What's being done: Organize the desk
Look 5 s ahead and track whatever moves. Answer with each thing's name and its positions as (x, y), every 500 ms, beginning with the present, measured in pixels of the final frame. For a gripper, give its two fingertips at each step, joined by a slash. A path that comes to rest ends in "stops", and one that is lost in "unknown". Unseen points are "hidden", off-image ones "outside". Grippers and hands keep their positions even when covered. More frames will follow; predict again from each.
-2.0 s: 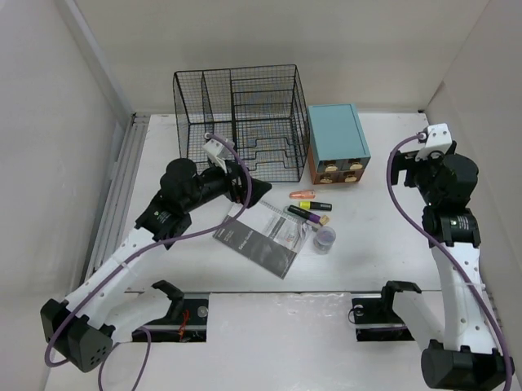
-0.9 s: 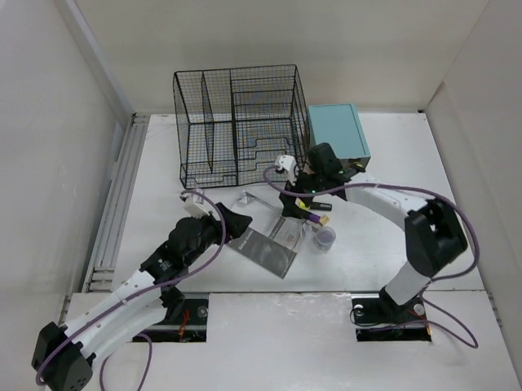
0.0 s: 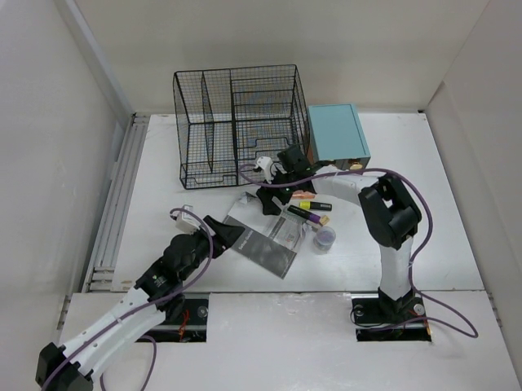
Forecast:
grey setup guide booklet: (263, 235) (263, 239) (263, 244) (265, 240) (267, 236) (268, 232) (267, 229) (268, 231) (260, 217) (236, 174) (216, 135)
robot's left gripper: (230, 237)/(242, 228) (228, 249)/(240, 238) (225, 253)/(237, 242) (222, 255)/(233, 241) (232, 245)/(241, 231) (233, 245)/(242, 232) (229, 253)/(239, 239) (239, 234)/(241, 232) (238, 232)/(240, 231) (232, 208)/(235, 208) (196, 134)/(201, 133)
robot's right gripper: (263, 213)/(273, 196) (264, 221)/(267, 213) (265, 220)/(265, 219) (265, 203)/(266, 202) (269, 206)/(269, 205) (269, 209)/(269, 207) (271, 202)/(271, 201) (273, 208)/(272, 207) (283, 215)/(272, 200) (286, 194)/(289, 165) (306, 156)/(325, 129)

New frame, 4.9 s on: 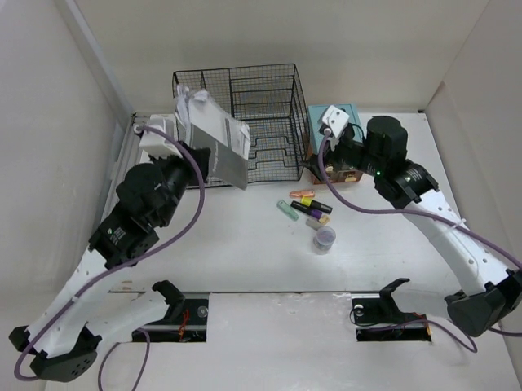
grey setup guide booklet: (216, 138) (215, 116) (214, 94) (219, 104) (223, 124) stops
robot's left gripper: (204, 148)/(208, 148) (208, 103)/(213, 103) (200, 95)/(204, 95) (211, 104)/(215, 103) (218, 119)/(221, 118) (206, 113)/(230, 111) (199, 89)/(202, 88) (226, 173)/(235, 173) (228, 186)/(237, 187) (229, 192)/(238, 192) (227, 191)/(236, 192)
robot's right gripper: (300, 159)/(319, 131) (316, 154)/(336, 129) (322, 154)/(342, 130) (322, 155)/(341, 130) (324, 155)/(344, 130) (323, 156)/(342, 132) (345, 139)/(345, 139) (334, 184)/(347, 180) (323, 180)/(335, 179) (322, 167)/(333, 169) (325, 172)/(334, 174)

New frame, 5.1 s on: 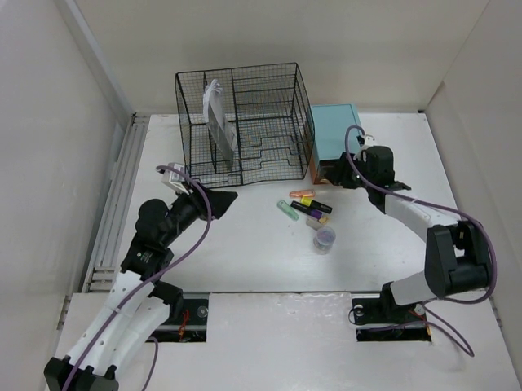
small clear drawer with gold knob: (330, 167) (332, 175) (332, 175) hidden (332, 175) (332, 175) hidden (332, 175) (333, 177) stops
robot's right gripper: (325, 174)/(334, 175) (325, 194)/(341, 193) (323, 206)/(340, 198) (300, 223)/(305, 201) (327, 248)/(324, 221) (322, 246)/(320, 229) (312, 223)/(311, 204) (324, 179)/(334, 162) (329, 175)/(341, 161) (328, 175)/(339, 160) (326, 180)/(339, 163)

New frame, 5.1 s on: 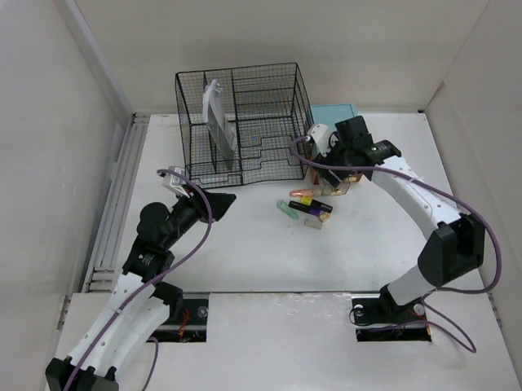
small clear drawer with gold knob: (334, 179) (334, 179) hidden hidden (330, 166) stops
robot's left gripper: (227, 194)/(234, 194) (227, 194)/(234, 194) (227, 194)/(234, 195) (227, 195)/(234, 196) (229, 203)/(242, 204) (247, 210)/(261, 212) stops
robot's right gripper: (327, 178)/(339, 161) (335, 185)/(335, 185) (334, 193)/(334, 193) (335, 177)/(335, 177) (334, 182)/(351, 164) (349, 183)/(363, 182) (348, 171)/(360, 174) (352, 162)/(363, 166) (353, 159)/(364, 164) (351, 162)/(362, 167) (348, 165)/(356, 169)

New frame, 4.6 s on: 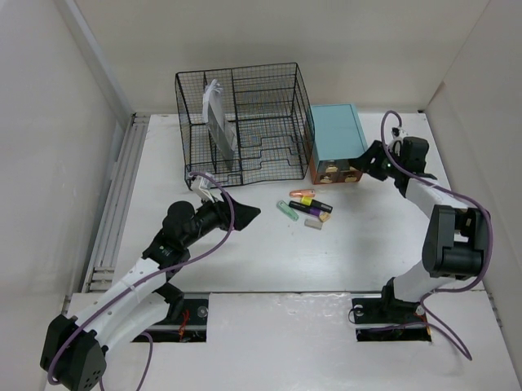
small clear drawer with gold knob: (356, 165) (357, 167) (358, 170) (360, 176) (360, 176) (360, 176) (360, 176) (360, 176) (360, 176) hidden hidden
black highlighter with yellow cap: (316, 205) (316, 205) (316, 205) (316, 205) (316, 205) (316, 205) (316, 205) (316, 205) (316, 205) (315, 199) (312, 189)
robot's left gripper: (244, 207)/(259, 209) (244, 206)/(259, 209) (244, 206)/(258, 209) (244, 206)/(258, 209) (245, 207)/(258, 209) (264, 200)/(268, 201) (245, 204)/(262, 207) stops
robot's right gripper: (351, 163)/(361, 167) (348, 165)/(356, 169) (350, 178)/(358, 180) (350, 196)/(365, 199) (350, 201)/(365, 201) (329, 196)/(335, 186) (313, 200)/(316, 195) (309, 200)/(313, 193) (309, 205)/(316, 194) (309, 207)/(312, 201) (305, 192)/(308, 186)

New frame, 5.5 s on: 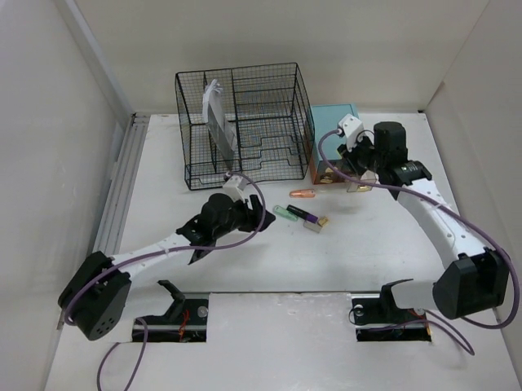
black highlighter with yellow cap: (351, 160) (352, 163) (359, 169) (357, 171) (356, 173) (356, 173) (356, 173) hidden (356, 173) stops
robot's left gripper: (261, 214)/(274, 216) (270, 212)/(284, 215) (270, 212)/(284, 215) (270, 212)/(284, 215) (276, 208)/(286, 210) (292, 208)/(303, 210) (303, 209)/(315, 208) (258, 206)/(279, 204) (235, 200)/(262, 199) (229, 202)/(256, 202) (229, 202)/(255, 202)
robot's right gripper: (342, 158)/(348, 153) (345, 161)/(350, 155) (354, 167)/(360, 162) (353, 172)/(363, 164) (357, 167)/(360, 164) (351, 166)/(354, 163) (354, 164)/(357, 161) (330, 200)/(333, 190) (303, 226)/(308, 214) (298, 218)/(304, 206) (299, 222)/(304, 212)

